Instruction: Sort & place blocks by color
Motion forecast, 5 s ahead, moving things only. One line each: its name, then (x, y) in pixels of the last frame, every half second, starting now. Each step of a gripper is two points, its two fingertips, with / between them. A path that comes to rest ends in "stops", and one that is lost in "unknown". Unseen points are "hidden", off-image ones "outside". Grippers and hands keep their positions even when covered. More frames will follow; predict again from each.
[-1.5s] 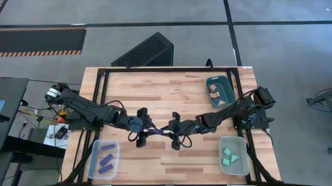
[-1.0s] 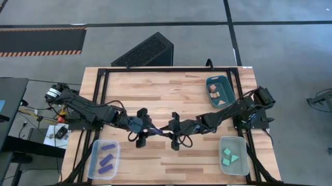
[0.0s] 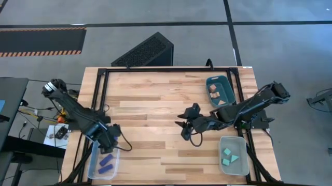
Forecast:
purple rectangular block: (111, 139) (110, 143) (110, 146) (110, 151) (112, 156) (113, 147) (122, 138) (127, 144) (114, 151) (108, 154) (109, 152)
clear plastic container: (104, 160) (104, 162) (104, 165) (105, 167) (107, 168) (106, 168) (106, 166) stops
purple rectangular block: (108, 147) (109, 149) (110, 152) (111, 158) (111, 169) (110, 173) (109, 172) stops
purple rectangular block: (106, 160) (107, 162) (107, 165) (108, 169) (109, 175) stops
purple rectangular block: (105, 169) (105, 172) (105, 175) (106, 177) stops
robot's left gripper: (112, 136)/(112, 138) (104, 146)/(104, 149) (104, 146)/(104, 149) (108, 149)/(108, 152) (108, 162)/(107, 166) (108, 145)/(108, 148) (119, 137)/(119, 141) (129, 148)/(128, 151) (107, 164)/(106, 168) (105, 148)/(107, 153) (116, 132)/(118, 137)
robot's right gripper: (175, 122)/(177, 116) (173, 126)/(176, 120) (173, 127)/(176, 121) (172, 124)/(175, 118) (175, 122)/(178, 116) (176, 120)/(179, 114) (176, 119)/(179, 113) (176, 114)/(179, 109) (174, 119)/(176, 114) (175, 119)/(178, 114) (175, 110)/(176, 107)

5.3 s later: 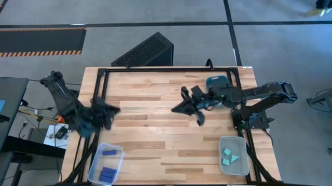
robot's left gripper: (120, 111)/(121, 112) (117, 99)/(117, 99) (115, 97)/(115, 97) (127, 103)/(127, 103) (144, 96)/(144, 96) (144, 94)/(144, 94) (138, 99)/(138, 99) (134, 99)/(134, 99) (132, 101)/(132, 101) (129, 105)/(129, 105) (130, 103)/(130, 103)
robot's right gripper: (172, 111)/(172, 110) (168, 104)/(168, 104) (169, 106)/(169, 106) (159, 106)/(159, 106) (177, 114)/(177, 114) (192, 104)/(192, 104) (204, 105)/(204, 105) (206, 107)/(206, 107) (208, 107)/(208, 107) (213, 110)/(213, 109) (210, 111)/(210, 111)

